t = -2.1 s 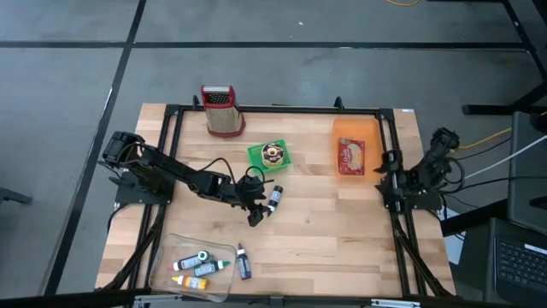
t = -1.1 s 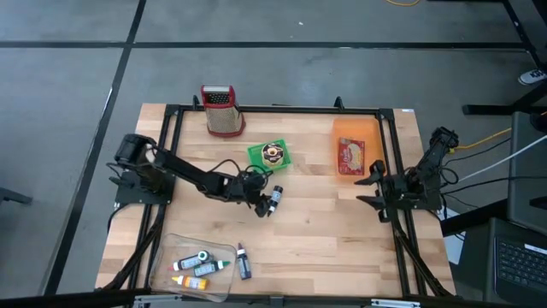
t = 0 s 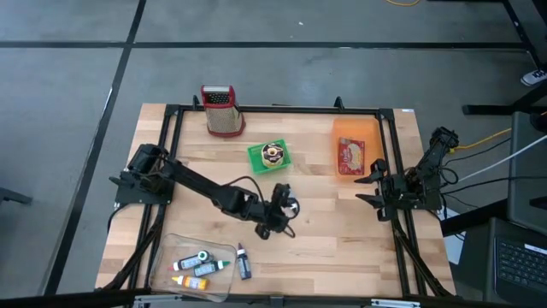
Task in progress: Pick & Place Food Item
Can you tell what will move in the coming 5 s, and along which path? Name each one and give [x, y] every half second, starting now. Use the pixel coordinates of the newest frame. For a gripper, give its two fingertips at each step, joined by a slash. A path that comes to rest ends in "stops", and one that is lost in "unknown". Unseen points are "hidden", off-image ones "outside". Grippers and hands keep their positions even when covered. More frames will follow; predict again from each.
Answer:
black bottle with white label: [285, 205] [288, 205] hidden hidden hidden hidden hidden [214, 262] [210, 265] [221, 276] [220, 278]
robot's left gripper: [292, 205]/[287, 216] [293, 204]/[286, 214] [296, 202]/[288, 210] [297, 204]/[288, 210] [295, 207]/[290, 211] [295, 211]/[292, 217] [256, 238]/[253, 246] [221, 259]/[221, 267] [218, 257]/[218, 265] [223, 256]/[224, 274] [252, 259]/[246, 273]

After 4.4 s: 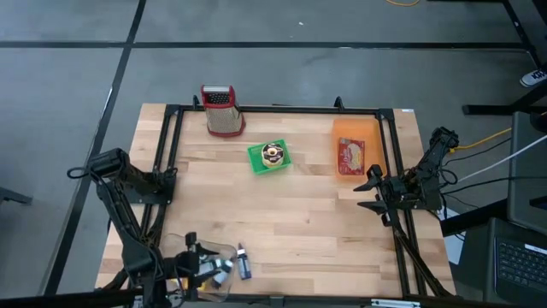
dark bottle with green tip: [210, 268] [209, 268] [208, 268] [202, 266] [201, 266] stops
dark bottle with red tip: hidden hidden [186, 264] [179, 263] stops
dark bottle with teal tip: [204, 257] [204, 257] [203, 257] [197, 255] [196, 254] stops
robot's left gripper: [220, 254]/[221, 270] [249, 259]/[244, 274] [256, 260]/[247, 270] [252, 264]/[242, 272] [249, 264]/[240, 271] [245, 260]/[237, 268] [251, 255]/[241, 263] [266, 241]/[257, 250] [251, 255]/[243, 262] [242, 259]/[242, 259] [235, 264]/[235, 264]

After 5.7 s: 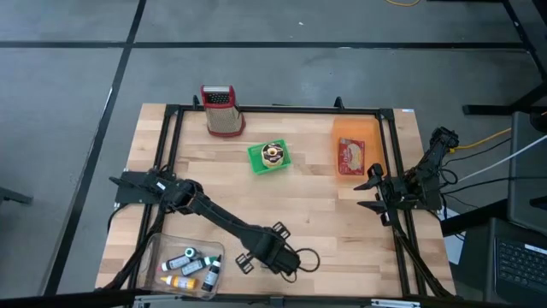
dark purple bottle: hidden hidden [277, 254] [278, 252] [279, 247] [267, 257] [246, 275] [227, 283] [212, 274] [207, 262] [207, 260]
robot's left gripper: [264, 249]/[264, 249] [277, 251]/[270, 253] [282, 252]/[269, 252] [281, 253]/[268, 252] [280, 253]/[271, 254] [279, 249]/[275, 253] [262, 266]/[259, 272] [230, 278]/[228, 284] [218, 270]/[218, 277] [214, 257]/[214, 262] [212, 257]/[212, 266]

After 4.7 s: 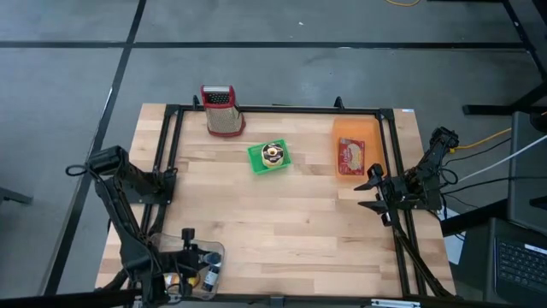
robot's left gripper: [214, 255]/[214, 261] [212, 256]/[212, 267] [212, 250]/[212, 264] [216, 268]/[212, 281] [193, 274]/[185, 287] [189, 256]/[178, 266] [182, 226]/[173, 236] [182, 220]/[173, 230] [191, 222]/[184, 232] [209, 208]/[203, 218] [216, 201]/[210, 210]
robot's right gripper: [358, 203]/[354, 190] [358, 203]/[354, 190] [358, 202]/[354, 190] [371, 221]/[363, 208] [379, 231]/[370, 219] [380, 231]/[370, 219] [380, 231]/[371, 219] [380, 232]/[371, 219] [381, 231]/[372, 219] [378, 233]/[368, 221] [372, 233]/[363, 221]

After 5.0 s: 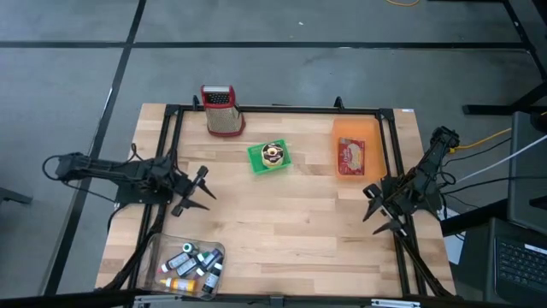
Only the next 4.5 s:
robot's left gripper: [216, 201]/[210, 210] [217, 196]/[211, 206] [219, 190]/[214, 200] [221, 168]/[220, 178] [220, 151]/[222, 161] [220, 157]/[222, 166] stops
robot's right gripper: [372, 233]/[363, 221] [363, 227]/[355, 214] [341, 196]/[339, 183] [338, 182]/[338, 171] [338, 177]/[339, 165] stops

